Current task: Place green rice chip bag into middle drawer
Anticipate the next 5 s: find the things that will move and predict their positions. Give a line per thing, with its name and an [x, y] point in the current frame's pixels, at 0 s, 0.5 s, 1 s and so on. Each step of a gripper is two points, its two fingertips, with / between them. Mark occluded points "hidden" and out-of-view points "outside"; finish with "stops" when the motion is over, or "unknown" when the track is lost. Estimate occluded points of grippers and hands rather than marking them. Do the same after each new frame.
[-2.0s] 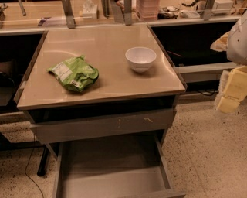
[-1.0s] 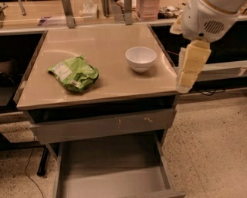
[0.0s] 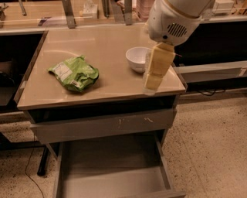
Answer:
robot gripper with yellow fingers: [149, 93]/[145, 30] [135, 95]/[129, 31] [122, 97]/[113, 32] [97, 87]/[96, 30] [85, 73]/[87, 28] [80, 76]/[82, 34] [75, 78]/[77, 41] [76, 81]/[79, 47] [74, 83]/[77, 50] [72, 84]/[75, 53] [69, 87]/[74, 57]

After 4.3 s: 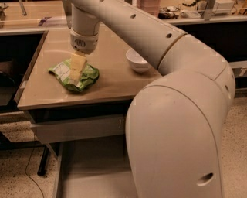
green rice chip bag: [74, 74] [74, 74] [73, 74] [72, 73] [72, 73] [72, 72] [73, 75] [78, 90] [81, 95] [90, 112] [98, 128]
robot gripper with yellow fingers: [73, 83]/[76, 52] [70, 86]/[74, 56] [68, 89]/[73, 59] [66, 91]/[71, 63] [68, 90]/[72, 66] [70, 84]/[72, 72] [73, 82]/[74, 77] [77, 97]/[78, 91] [80, 102]/[81, 95] [87, 119]/[89, 112] [94, 136]/[96, 129]

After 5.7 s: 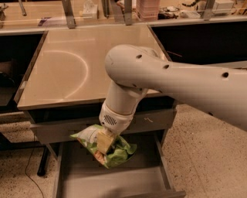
green rice chip bag: [106, 146] [111, 156] [113, 164] [115, 171] [119, 181] [118, 179] [115, 173] [111, 172] [108, 171] [107, 173] [107, 173]
robot gripper with yellow fingers: [101, 153]/[103, 147] [107, 162]/[109, 156] [109, 169]/[111, 164] [111, 176]/[113, 171] [115, 184]/[117, 179] [114, 183]/[115, 178] [111, 177]/[112, 172] [107, 175]/[107, 171] [104, 174]/[104, 170] [104, 176]/[104, 172] [103, 177]/[103, 172]

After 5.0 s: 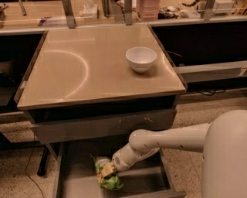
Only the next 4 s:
green rice chip bag: [107, 173] [107, 174] [106, 177] [106, 180] stops
robot gripper with yellow fingers: [103, 177]/[103, 172] [102, 177]/[103, 172] [97, 177]/[102, 168] [91, 176]/[101, 164] [89, 175]/[99, 162] [87, 175]/[97, 160] [92, 160]/[103, 151] [100, 154]/[110, 147] [104, 155]/[114, 148]

